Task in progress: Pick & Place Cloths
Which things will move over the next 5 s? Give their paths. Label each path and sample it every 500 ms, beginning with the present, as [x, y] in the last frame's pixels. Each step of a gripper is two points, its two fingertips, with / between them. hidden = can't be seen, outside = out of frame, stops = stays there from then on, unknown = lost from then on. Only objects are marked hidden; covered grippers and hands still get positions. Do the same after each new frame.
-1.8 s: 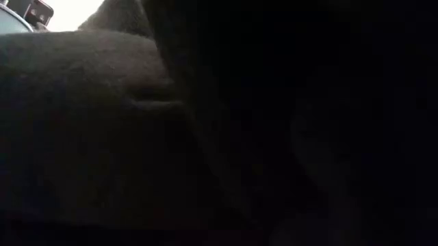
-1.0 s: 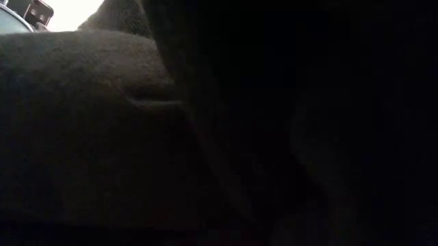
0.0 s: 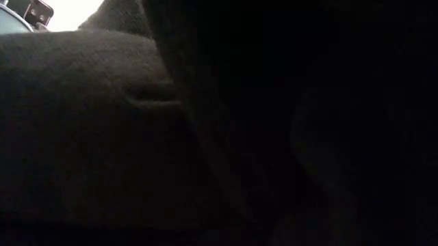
robot's right gripper: [351, 44]/[351, 44] [365, 77]/[363, 82] [373, 111]/[368, 116] [377, 138]/[375, 138] [380, 152]/[379, 151] [366, 121]/[366, 121] [353, 69]/[353, 69] outside outside outside outside

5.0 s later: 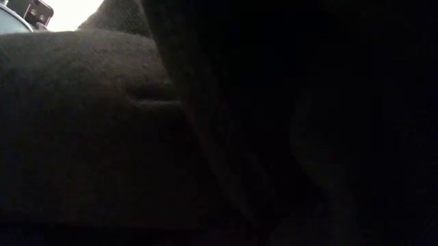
robot's right gripper: outside outside outside outside outside outside outside outside [348, 25]/[341, 39] [365, 78]/[367, 86] [381, 117]/[387, 121]

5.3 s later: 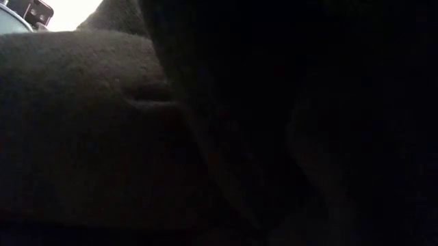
robot's right gripper: [392, 138]/[400, 138] [396, 157]/[401, 155] [407, 175]/[408, 170] [403, 169]/[403, 168] [377, 133]/[377, 133] [357, 56]/[357, 56] outside outside outside outside outside

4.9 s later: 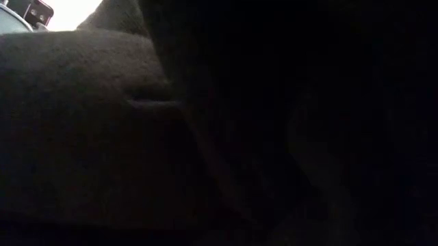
robot's right gripper: outside outside outside outside outside outside outside outside outside outside/[234, 3] [232, 100]/[248, 105]

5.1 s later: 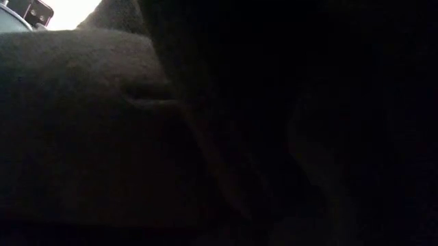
robot's right gripper: [239, 111]/[254, 114] [253, 156]/[264, 151] [254, 137]/[254, 137] [241, 78]/[241, 78] [233, 69]/[234, 69] [243, 72]/[243, 72] [287, 87]/[288, 87] [329, 90]/[329, 89] [321, 91]/[329, 88] [290, 91]/[304, 90] [262, 12]/[265, 48]

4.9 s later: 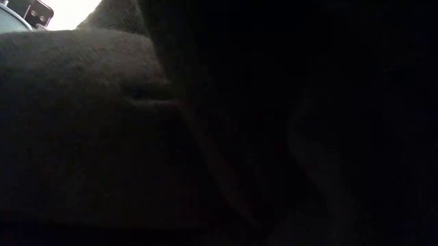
black garment: [229, 128] [229, 128] [228, 127] [229, 115] [238, 93] [250, 73] [271, 56] [268, 79] [272, 94] [274, 98] [274, 98]
robot's right gripper: [262, 50]/[269, 71] [271, 48]/[274, 86] [308, 138]/[304, 151] outside outside outside outside outside [222, 60]/[222, 60] [225, 76]/[232, 82] [240, 18]/[247, 31]

